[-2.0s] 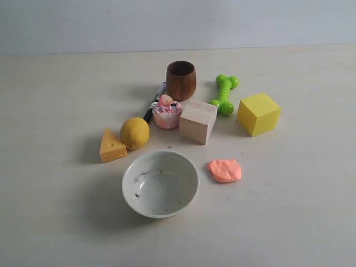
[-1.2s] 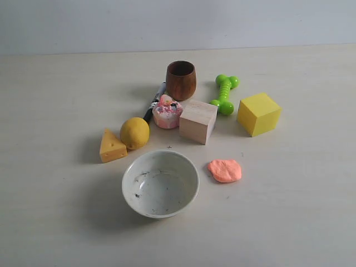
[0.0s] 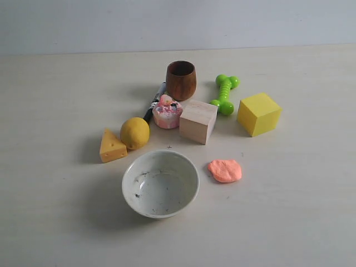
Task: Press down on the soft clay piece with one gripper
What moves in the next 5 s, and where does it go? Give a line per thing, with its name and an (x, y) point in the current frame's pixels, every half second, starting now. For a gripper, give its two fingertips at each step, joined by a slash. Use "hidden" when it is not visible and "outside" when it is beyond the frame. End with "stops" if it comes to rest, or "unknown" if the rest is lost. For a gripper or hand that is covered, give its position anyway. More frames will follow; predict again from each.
robot's right gripper: outside outside (329, 106)/(331, 106) (309, 104)/(310, 105) (295, 94)/(296, 94) (267, 128)/(268, 128) (245, 140)/(246, 140) (228, 151)/(229, 151) (222, 151)/(223, 151) (224, 158)/(225, 158) (227, 165)/(227, 165)

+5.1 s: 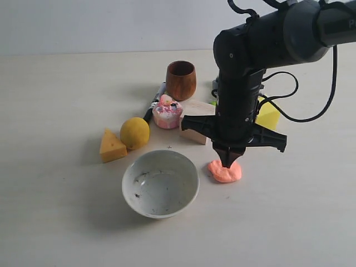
salmon pink clay piece: (225, 171) (225, 171) (225, 171) (225, 172) (225, 172) (225, 172) (225, 172) (225, 172) (223, 169) (219, 165) (219, 165)
robot's right gripper: (227, 167)/(228, 167) (227, 170)/(228, 170) (224, 179)/(225, 179) (224, 184)/(225, 184) (224, 184)/(225, 185) (224, 185)/(224, 185) (224, 185)/(224, 185) (223, 179)/(224, 180) (220, 171)/(221, 171) (220, 132)/(221, 132) (263, 61)/(264, 61)

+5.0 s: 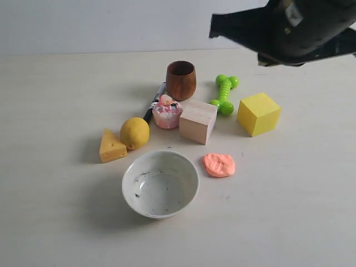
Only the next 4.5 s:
robot's right gripper: (263, 61)/(264, 61) outside outside outside outside outside outside outside stops

